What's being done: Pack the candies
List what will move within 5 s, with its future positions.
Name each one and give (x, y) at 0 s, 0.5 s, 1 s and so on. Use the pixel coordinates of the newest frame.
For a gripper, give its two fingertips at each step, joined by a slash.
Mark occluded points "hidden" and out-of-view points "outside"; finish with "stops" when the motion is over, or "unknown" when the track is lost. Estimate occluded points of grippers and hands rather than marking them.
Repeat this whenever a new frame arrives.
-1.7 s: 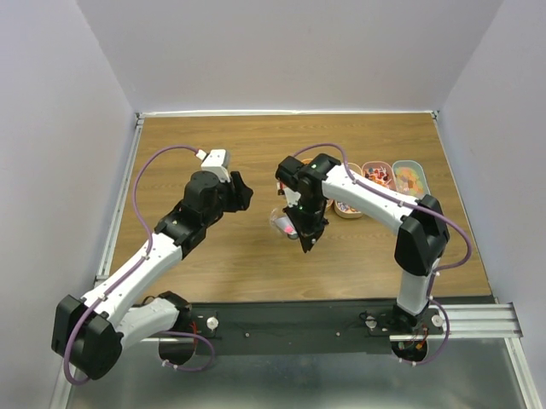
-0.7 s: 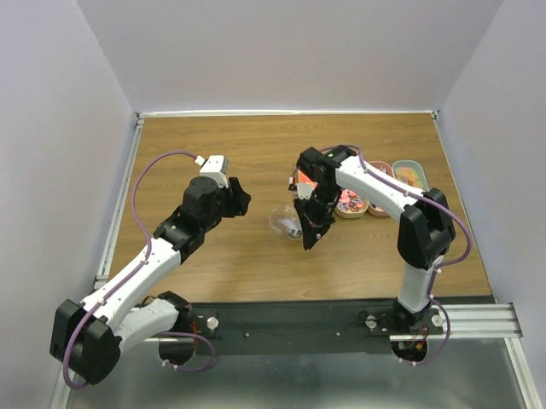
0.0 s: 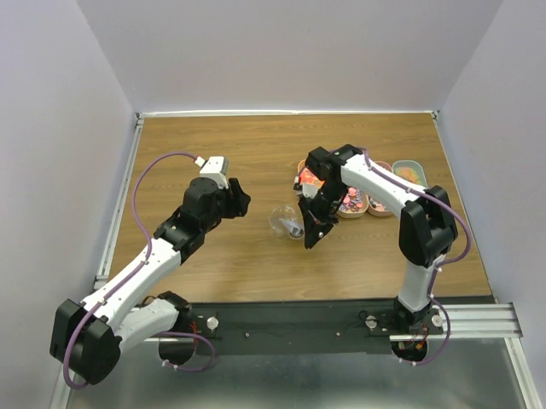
metal scoop: (296, 231) (305, 215) (314, 198) (318, 188) (317, 185) (314, 186) (313, 189) (309, 191) stops
robot's left gripper: (235, 196)/(249, 197) (234, 198)/(248, 198) (238, 185)/(252, 185) (254, 156)/(268, 156) (278, 160)/(289, 163) (289, 167)/(297, 169) (301, 169)/(301, 169) (294, 176)/(294, 176) (290, 172)/(290, 172) stops
robot's right gripper: (306, 247)/(308, 247) (308, 248)/(309, 248) (322, 224)/(323, 224) (334, 213)/(335, 213) (330, 208)/(331, 207) (329, 209)/(330, 208) (328, 209)/(329, 208) (325, 212)/(337, 198) (323, 214)/(334, 201) (321, 207)/(327, 199) (322, 204)/(322, 204)

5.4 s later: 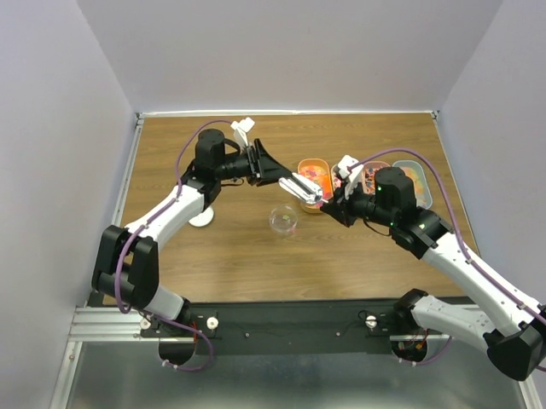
metal scoop: (305, 191) (318, 201) (325, 205) (321, 201) (317, 199) stops
robot's left gripper: (287, 175)/(291, 171) (267, 118)/(282, 119) (294, 136)/(298, 137) (305, 148)/(308, 149) (305, 155)/(309, 156) (293, 146)/(301, 149) (295, 160)/(300, 162) (299, 164)/(304, 166) (298, 166)/(302, 167) stops
robot's right gripper: (321, 206)/(322, 205) (329, 214)/(330, 213) (331, 213)/(332, 213) (325, 209)/(327, 209) stops

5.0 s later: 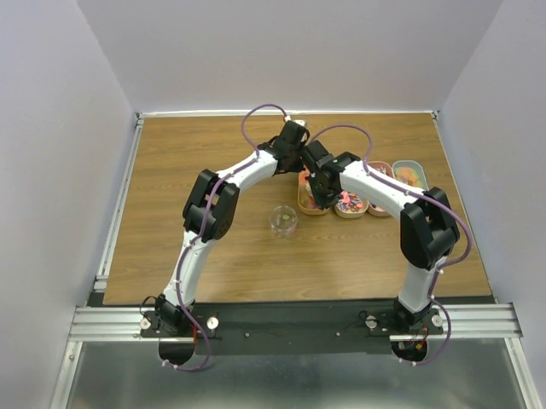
metal scoop: (315, 195) (314, 191) (314, 187) (313, 183) (317, 177) (320, 172) (319, 175) (304, 202) (296, 225) stops
robot's left gripper: (300, 168)/(300, 168) (297, 170)/(297, 170) (296, 171)/(296, 171) (295, 171)/(295, 171) (295, 170)/(295, 170) (294, 162)/(300, 161) (266, 139)/(273, 137) (236, 151)/(247, 149) (202, 167)/(229, 164) (193, 175)/(222, 172) (192, 173)/(221, 170)
robot's right gripper: (324, 207)/(325, 207) (323, 206)/(324, 205) (319, 204)/(320, 204) (321, 203)/(323, 203) (324, 198)/(325, 198) (326, 195)/(327, 195) (330, 195)/(331, 195) (317, 226)/(318, 225) (314, 248)/(315, 248) (312, 248)/(313, 247) (310, 242)/(311, 241)

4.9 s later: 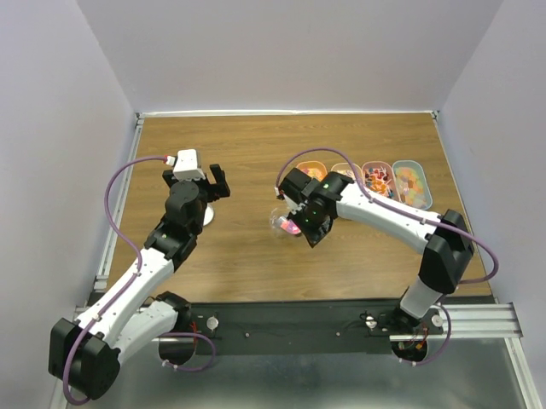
metal scoop: (293, 228) (290, 227) (289, 227) (291, 229) (297, 226) (304, 222) (307, 207) (311, 196) (314, 201) stops
robot's left gripper: (192, 174)/(221, 171) (192, 173)/(221, 170) (192, 172)/(221, 169) (191, 172)/(220, 169) (191, 172)/(220, 168) (193, 172)/(222, 169) (215, 168)/(242, 168) (254, 162)/(278, 166) (279, 164)/(299, 169) (292, 169)/(306, 172) (291, 170)/(300, 172)
robot's right gripper: (312, 245)/(313, 244) (309, 244)/(310, 243) (307, 245)/(308, 244) (309, 246)/(310, 245) (310, 243)/(311, 242) (324, 240)/(325, 239) (328, 223)/(329, 222) (332, 217)/(333, 217) (328, 225)/(329, 225) (325, 219)/(326, 219) (328, 219)/(329, 219)

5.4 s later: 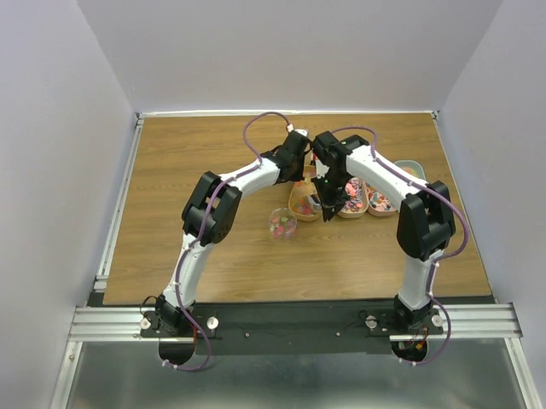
metal scoop: (317, 204) (315, 202) (314, 200) (311, 193) (310, 190) (311, 189) (314, 185) (320, 177) (333, 173) (332, 174) (330, 177)
orange candy tray: (305, 193) (305, 191) (305, 189) (301, 184) stops
robot's left gripper: (296, 176)/(296, 176) (294, 176)/(294, 176) (289, 176)/(289, 176) (284, 173)/(284, 173) (280, 172)/(280, 172) (278, 171)/(278, 171) (279, 169)/(280, 169) (293, 163)/(298, 162) (259, 148)/(278, 144) (302, 159)/(314, 157) (317, 163)/(324, 161)
robot's right gripper: (326, 220)/(327, 219) (323, 219)/(324, 219) (325, 219)/(327, 219) (321, 215)/(323, 215) (320, 214)/(321, 214) (322, 217)/(323, 217) (325, 216)/(326, 216) (332, 209)/(333, 208) (345, 208)/(347, 208) (339, 209)/(340, 208) (337, 211)/(338, 210)

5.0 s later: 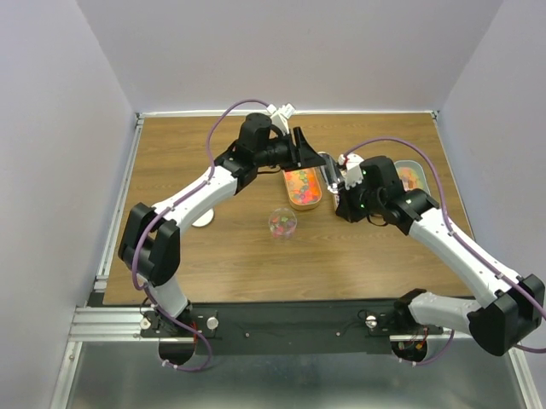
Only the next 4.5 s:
metal scoop: (330, 176) (328, 179) (327, 181) (326, 182) (327, 183) (325, 193) (322, 192) (322, 192) (319, 190) (312, 189)
robot's left gripper: (317, 162)/(325, 161) (316, 150)/(320, 149) (313, 155)/(320, 155) (310, 159)/(317, 159) (316, 163)/(316, 163) (314, 173)/(314, 173) (308, 175)/(308, 175) (304, 176)/(304, 176) (299, 176)/(303, 172) (273, 136)/(287, 134)
robot's right gripper: (337, 211)/(338, 211) (337, 211)/(338, 210) (336, 212)/(338, 211) (336, 212)/(337, 211) (336, 213)/(338, 212) (335, 205)/(339, 203) (330, 201)/(340, 195) (331, 207)/(336, 204) (331, 205)/(331, 205) (323, 202)/(323, 202)

